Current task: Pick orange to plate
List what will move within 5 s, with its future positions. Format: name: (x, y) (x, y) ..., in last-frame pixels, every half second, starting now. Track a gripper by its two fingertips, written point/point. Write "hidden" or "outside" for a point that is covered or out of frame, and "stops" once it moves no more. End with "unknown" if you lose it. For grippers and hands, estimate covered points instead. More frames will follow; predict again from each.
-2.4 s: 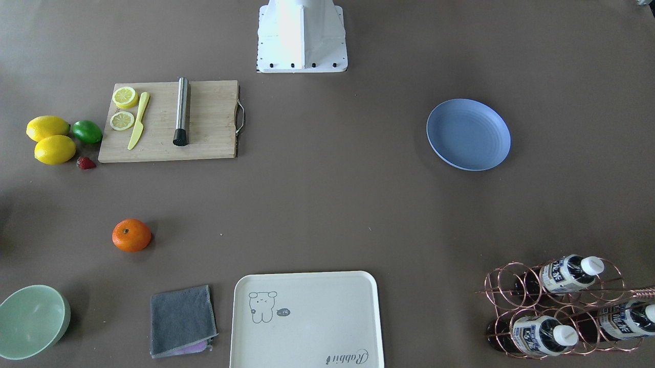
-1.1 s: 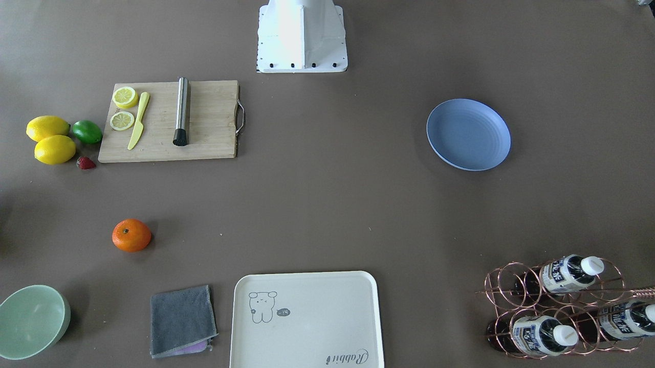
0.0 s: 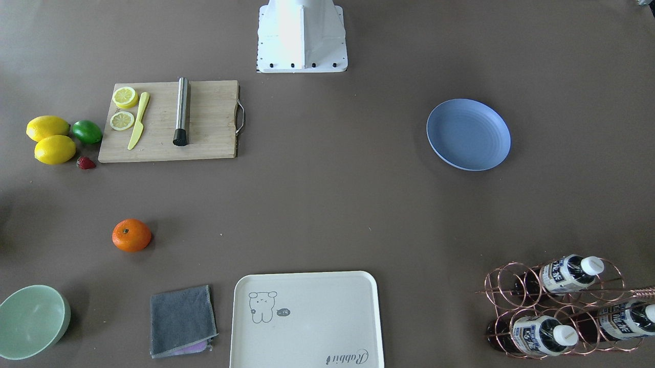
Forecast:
blue plate: (469, 135) (469, 135) (469, 135) (469, 135) (469, 135) (469, 135) (469, 135) (469, 135) (428, 153) (386, 173) (344, 189)
robot's left gripper: outside outside outside outside/(625, 139) (574, 159)/(545, 151) (524, 154)/(501, 145) (511, 149)/(495, 142) (508, 144)/(501, 141) (501, 142)/(500, 142) (457, 176)/(456, 175) (388, 189)/(386, 189)
robot's right gripper: outside outside outside outside (47, 174)/(10, 177) (80, 168)/(44, 170) stops

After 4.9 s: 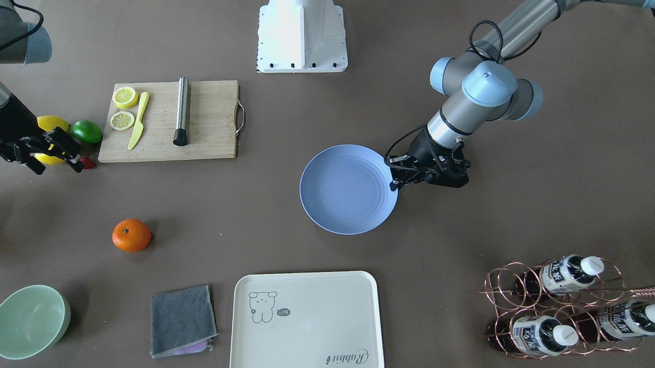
blue plate: (349, 189) (311, 188) (304, 188) stops
orange: (131, 235) (131, 235) (131, 235) (131, 235) (131, 235) (131, 235) (131, 235) (131, 235) (132, 236) (133, 236) (174, 226)
robot's left gripper: (396, 189)/(395, 188) (355, 188)/(354, 188) (354, 186)/(343, 185) (442, 199)/(409, 194) (539, 186)/(502, 177) (555, 179)/(518, 169) (555, 178)/(518, 168) (556, 178)/(519, 168) (556, 178)/(519, 169) (556, 178)/(519, 168) (556, 173)/(519, 163)
robot's right gripper: (80, 170)/(44, 172) (81, 170)/(45, 172) (82, 170)/(46, 172) (85, 172)/(48, 174) (107, 199)/(70, 201) (134, 216)/(95, 216) (149, 231)/(109, 231) (146, 234)/(106, 236) (149, 231)/(110, 233) (150, 233)/(113, 235) (174, 232)/(144, 232)

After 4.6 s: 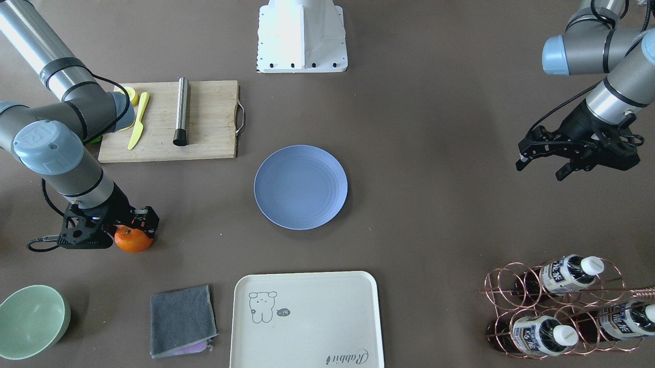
orange: (133, 236) (191, 222) (239, 208) (266, 197) (293, 186) (300, 185) stops
robot's left gripper: (556, 178)/(519, 168) (559, 170)/(523, 160) (611, 156)/(574, 145) (640, 138)/(604, 133) (645, 135)/(610, 130) (646, 131)/(611, 127) outside/(633, 121) outside outside stops
robot's right gripper: (152, 234)/(118, 235) (194, 229)/(164, 227) (269, 203)/(240, 199) (310, 189)/(281, 184) (313, 186)/(285, 182) (317, 188)/(282, 184) (278, 207)/(238, 204) (148, 218)/(103, 222) outside outside outside

